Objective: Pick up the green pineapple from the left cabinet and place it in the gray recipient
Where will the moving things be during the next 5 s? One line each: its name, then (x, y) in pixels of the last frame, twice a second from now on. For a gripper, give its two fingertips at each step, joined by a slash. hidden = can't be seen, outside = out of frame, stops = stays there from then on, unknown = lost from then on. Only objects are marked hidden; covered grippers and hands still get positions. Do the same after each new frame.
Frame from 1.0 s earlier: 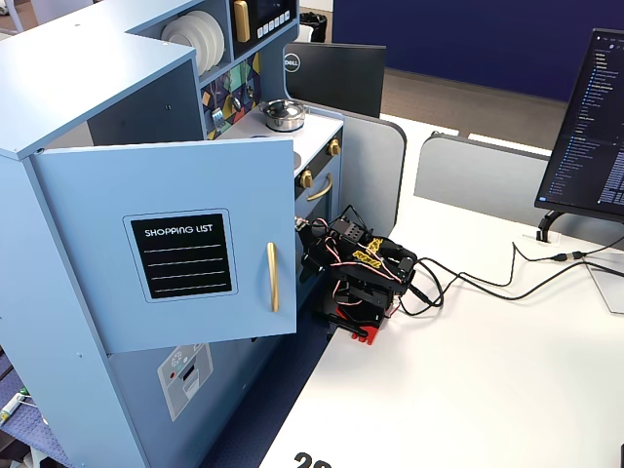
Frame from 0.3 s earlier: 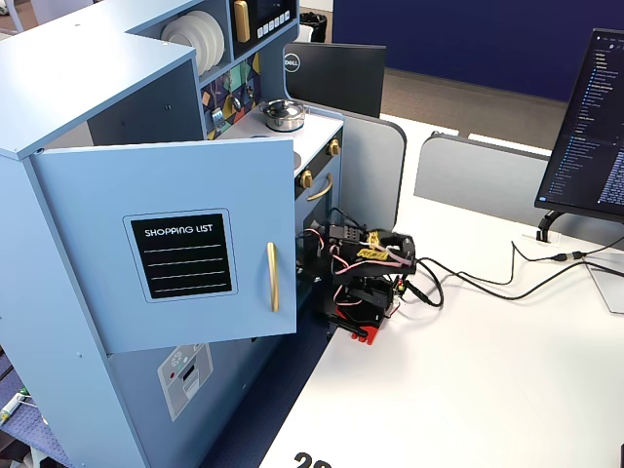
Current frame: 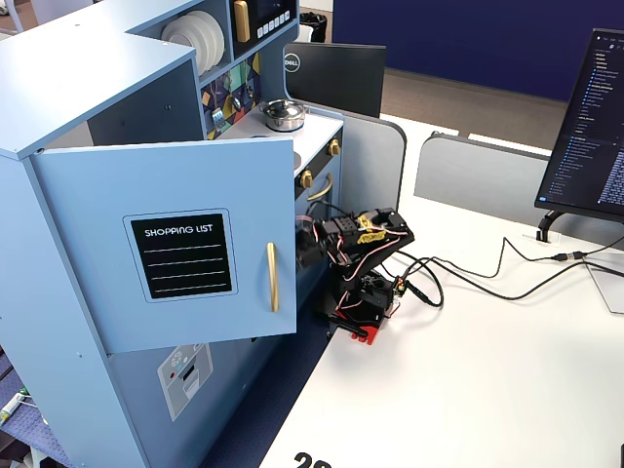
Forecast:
green toy pineapple: hidden hidden hidden hidden hidden hidden hidden (251, 140) (226, 142) hidden hidden
black robot gripper: (266, 281)/(261, 265) (244, 267)/(240, 245) (226, 265)/(222, 241) (213, 267)/(211, 252) (201, 265)/(200, 253) (211, 257)/(210, 245) (265, 192)/(267, 180) (248, 154)/(251, 143) (233, 165)/(237, 155) (278, 213)/(279, 207) (298, 243)/(297, 240)

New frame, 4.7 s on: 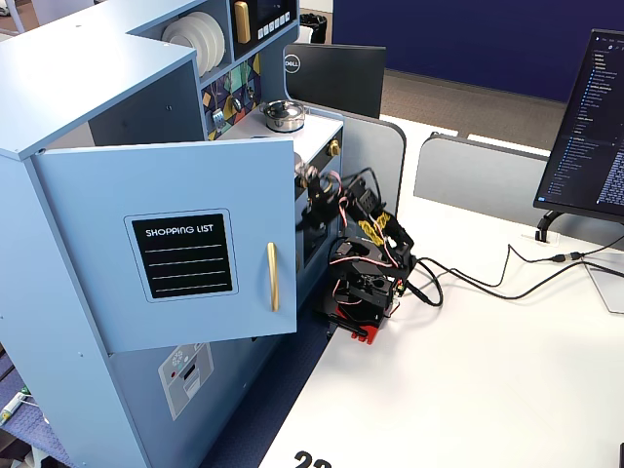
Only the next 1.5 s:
black robot gripper: (296, 232)/(295, 228) (298, 251)/(298, 247) (300, 270)/(300, 266) (301, 281)/(301, 278)

